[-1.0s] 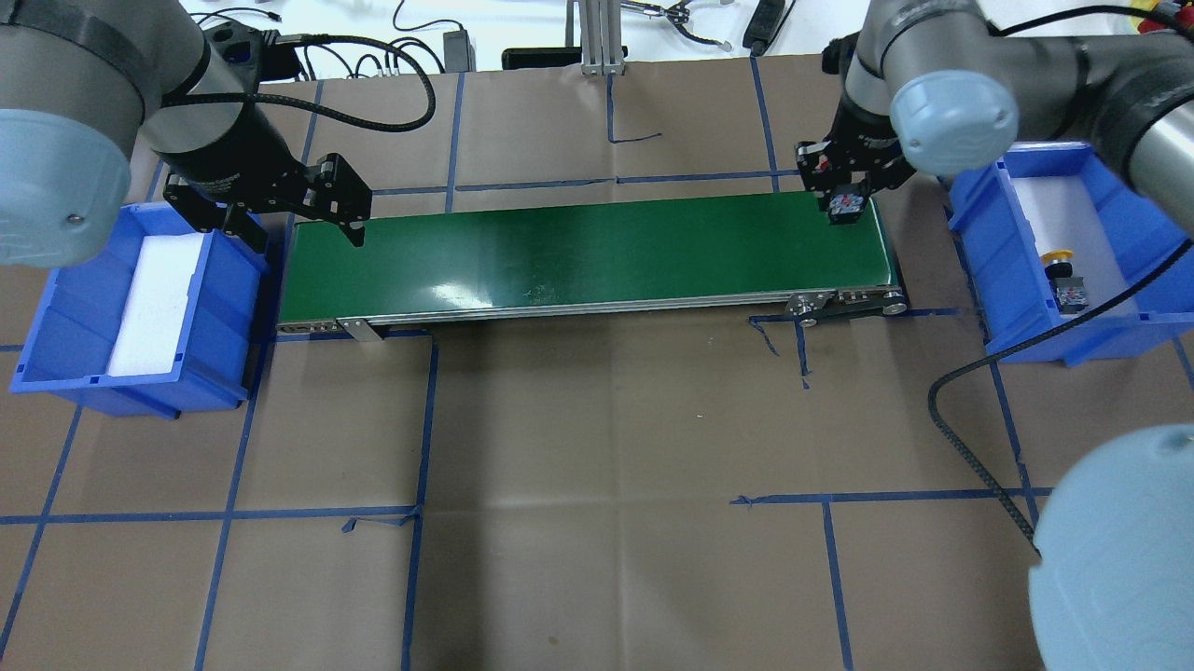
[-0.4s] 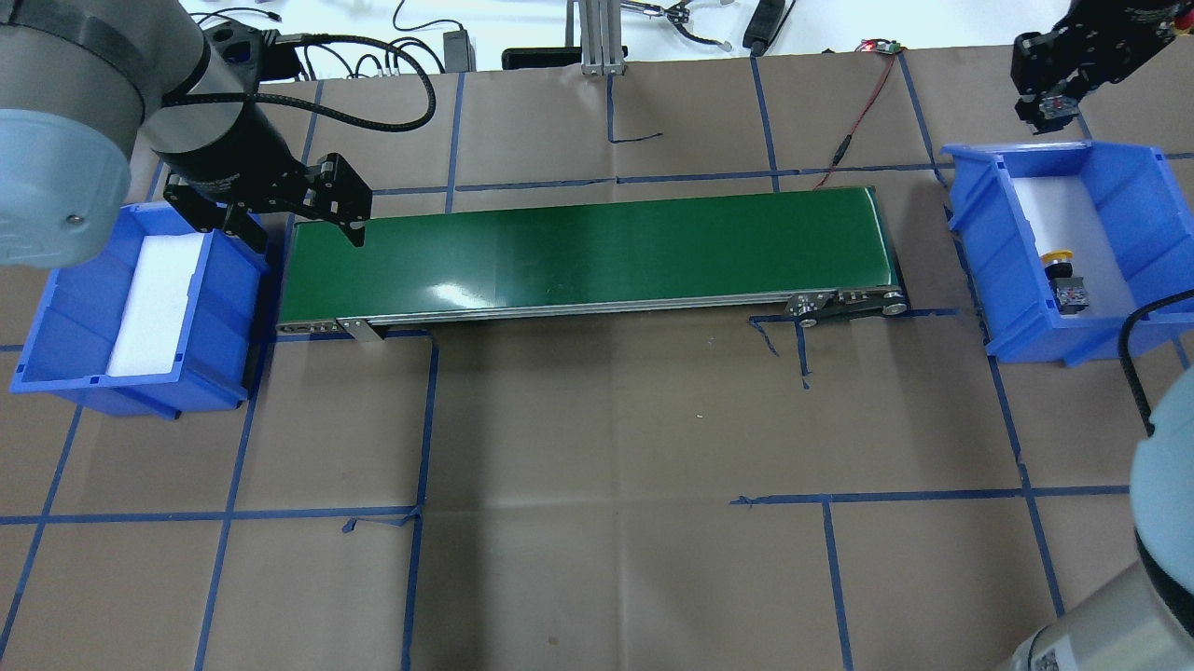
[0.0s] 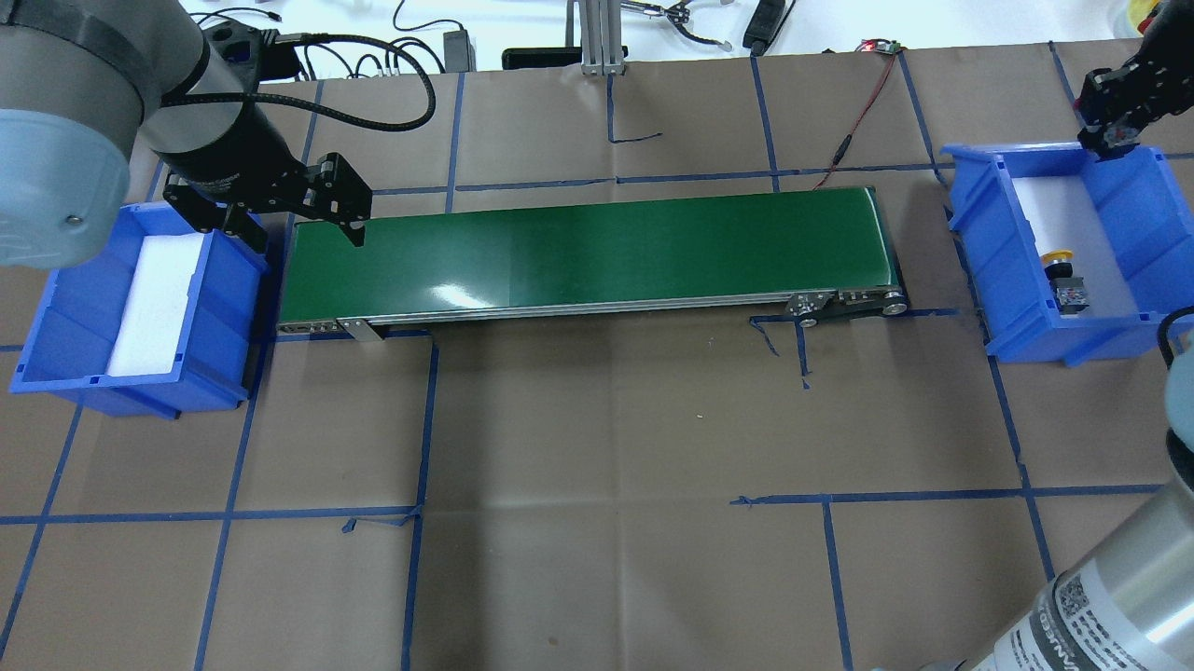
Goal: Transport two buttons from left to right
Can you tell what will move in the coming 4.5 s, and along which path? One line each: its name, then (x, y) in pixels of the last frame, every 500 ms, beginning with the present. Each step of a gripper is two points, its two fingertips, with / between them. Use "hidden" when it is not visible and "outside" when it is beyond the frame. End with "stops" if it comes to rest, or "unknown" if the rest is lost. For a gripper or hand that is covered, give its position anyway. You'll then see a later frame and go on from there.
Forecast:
red-capped push button: (1110, 134) (1073, 180) (1047, 205) (1035, 204) stops
robot's right gripper: (1090, 138)/(1122, 134) (1053, 183)/(1082, 180) (1031, 207)/(1059, 205) (1024, 191)/(1083, 186) (1054, 87)/(1134, 75) (843, 77)/(926, 60) (726, 156)/(814, 146) (755, 226)/(851, 217) (795, 238)/(897, 232) (806, 231)/(909, 226)

